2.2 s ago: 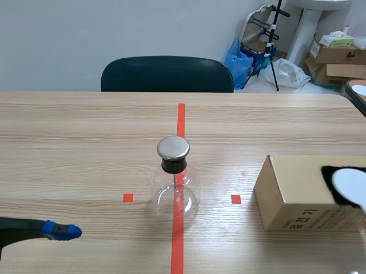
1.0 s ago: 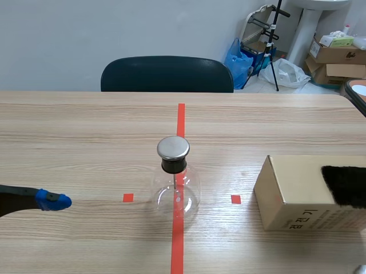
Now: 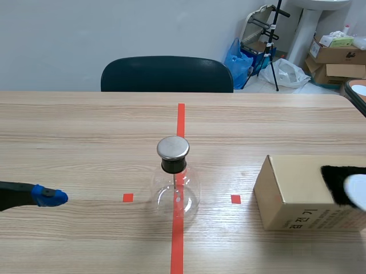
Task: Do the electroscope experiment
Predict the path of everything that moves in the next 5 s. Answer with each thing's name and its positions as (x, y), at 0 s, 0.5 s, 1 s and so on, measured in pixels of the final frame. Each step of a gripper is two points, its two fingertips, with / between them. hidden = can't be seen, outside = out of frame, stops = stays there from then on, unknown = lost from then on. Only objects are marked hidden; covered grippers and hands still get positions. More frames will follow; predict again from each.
white round paddle with red handle: (360, 194) (353, 199) hidden hidden (348, 203) (361, 198) (354, 202) (352, 190) (351, 173) (350, 157) (323, 140)
robot's left gripper: (64, 202)/outside (64, 202)/outside (64, 202)/outside (64, 202)/outside (66, 205)/outside (65, 205)/outside (65, 205)/outside (65, 205)/outside (65, 205)/outside (65, 205)/outside (84, 213)/(84, 213)
robot's right gripper: outside outside outside outside outside (355, 241)/(356, 240) outside outside outside outside (312, 157)/(313, 156)

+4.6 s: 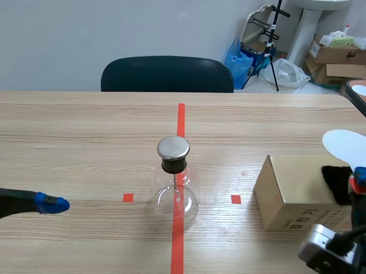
white round paddle with red handle: (349, 154) (317, 137) (284, 120) (261, 122) (241, 129) (237, 131) stops
robot's left gripper: (66, 213)/outside (86, 207)/(86, 207) (123, 197)/(123, 197) (132, 193)/(132, 193) stops
robot's right gripper: (358, 177)/(359, 177) (307, 149)/(307, 148) (278, 137)/(278, 136) (253, 137)/(254, 137) (242, 151)/(242, 150) (240, 154)/(240, 153) stops

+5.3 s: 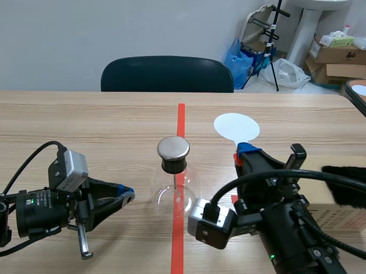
white round paddle with red handle: (237, 132) (237, 132) (235, 133) (214, 137) (186, 146) (176, 149) (177, 149) (215, 140) (250, 132) (236, 133) (221, 135)
robot's right gripper: (238, 154)/(238, 153) (238, 154)/(238, 153) (238, 154)/(238, 153) (222, 158)/(222, 157) (190, 172)/(190, 171) (187, 174)/(187, 173) (187, 174)/(187, 173) (208, 163)/(208, 162) (259, 151)/(259, 151) (273, 151)/(273, 150) (225, 157)/(225, 156)

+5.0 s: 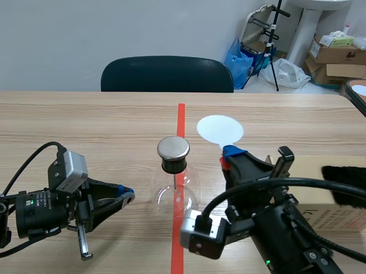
white round paddle with red handle: (221, 135) (206, 140) (191, 144) (185, 146) (210, 138) (251, 133) (272, 131) stops
robot's right gripper: (225, 157)/(225, 156) (192, 171)/(192, 170) (189, 172)/(189, 172) (189, 172)/(189, 172) (203, 165)/(203, 164) (254, 152)/(254, 151) (271, 151)/(271, 150) stops

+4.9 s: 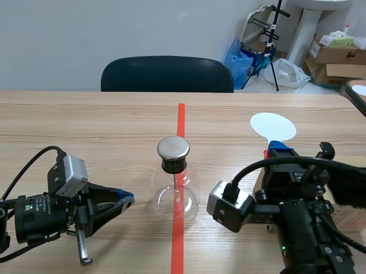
white round paddle with red handle: (273, 131) (273, 131) (273, 131) (273, 131) (273, 131) (247, 132) (204, 140) (181, 147) stops
robot's right gripper: (270, 151)/(270, 150) (270, 151)/(270, 150) (270, 151)/(270, 150) (270, 151)/(270, 150) (270, 151)/(270, 150) (251, 152)/(251, 151) (207, 163)/(207, 163) (190, 172)/(191, 171) stops

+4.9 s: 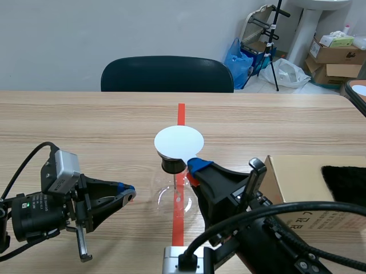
white round paddle with red handle: (181, 147) (181, 147) (181, 147) (181, 147) (181, 147) (182, 147) (219, 138) (262, 132) (261, 134) (215, 138) (196, 143)
robot's right gripper: (191, 172)/(191, 171) (191, 172)/(191, 171) (191, 172)/(191, 171) (191, 172)/(191, 171) (191, 172)/(191, 171) (191, 172)/(191, 171) (222, 158)/(222, 157) (269, 151)/(269, 150) (268, 152)/(268, 151) (218, 160)/(218, 159) (189, 173)/(189, 172)

